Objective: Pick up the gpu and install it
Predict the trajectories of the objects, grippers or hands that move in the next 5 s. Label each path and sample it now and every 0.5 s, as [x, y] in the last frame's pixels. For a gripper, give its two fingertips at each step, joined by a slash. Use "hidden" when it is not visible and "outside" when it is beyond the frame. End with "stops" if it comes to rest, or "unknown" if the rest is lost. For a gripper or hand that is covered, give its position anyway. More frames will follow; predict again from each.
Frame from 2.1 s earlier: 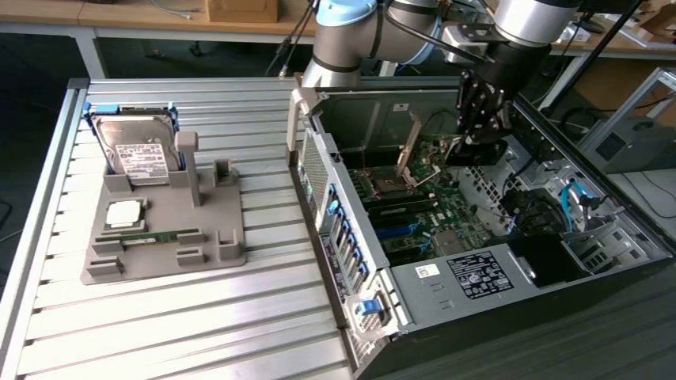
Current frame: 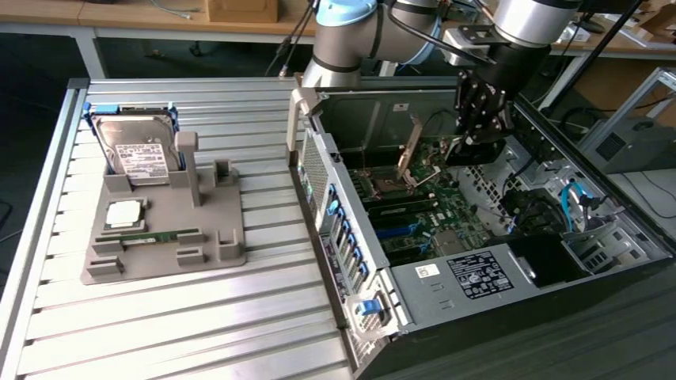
green graphics card with black fan: [454, 151] [454, 151] [454, 151] [454, 151] [449, 152] [445, 154] [446, 156] [447, 159] [445, 166] [440, 175] [438, 179]
gripper: [459, 142]/[463, 150] [458, 142]/[463, 150] [458, 142]/[463, 150] [458, 142]/[463, 150] [454, 143]/[459, 151] [449, 144]/[453, 151] [449, 144]/[454, 152] [450, 147]/[455, 155] [451, 158]/[455, 166] [446, 166]/[451, 174] [445, 169]/[449, 177]

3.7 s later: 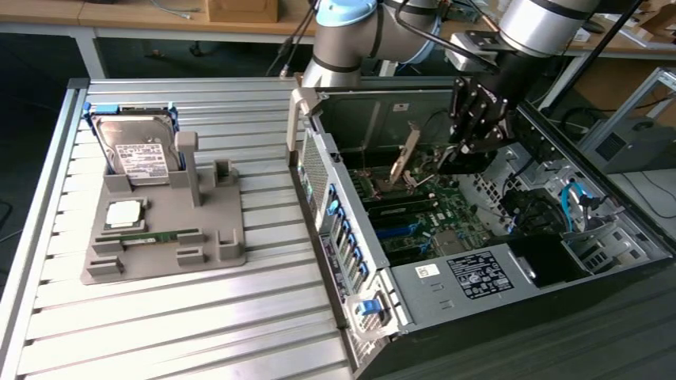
green graphics card with black fan: [448, 160] [443, 169] [438, 178] [437, 179] [436, 180] [436, 181] [434, 182] [431, 183] [429, 185] stops
gripper: [451, 149]/[456, 157] [448, 162]/[453, 170] [445, 168]/[450, 176] [445, 169]/[449, 178] [444, 171]/[449, 179] [443, 172]/[448, 180] [442, 173]/[447, 181] [438, 174]/[443, 182] [438, 176]/[442, 184] stops

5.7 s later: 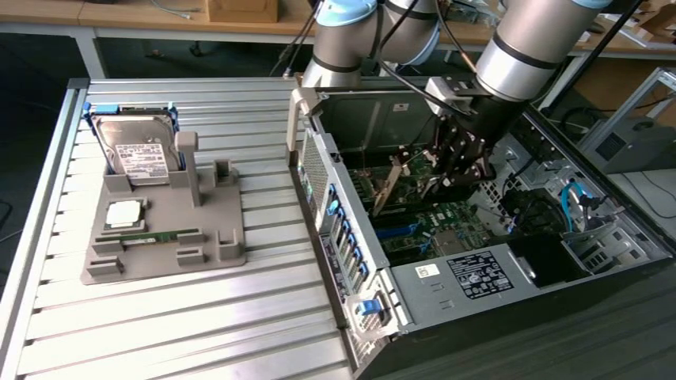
green graphics card with black fan: [426, 191] [423, 192] [420, 194] [417, 196] [415, 198] [413, 200] [412, 202] [410, 203] [408, 205] [405, 207] [403, 209]
gripper: [435, 182]/[440, 190] [433, 183]/[437, 192] [430, 184]/[434, 193] [426, 188]/[430, 196] [424, 190]/[428, 199] [423, 191]/[428, 200] [422, 192]/[427, 200] [419, 193]/[424, 202] [417, 196]/[422, 205] [414, 198]/[419, 207] [411, 200]/[416, 209]

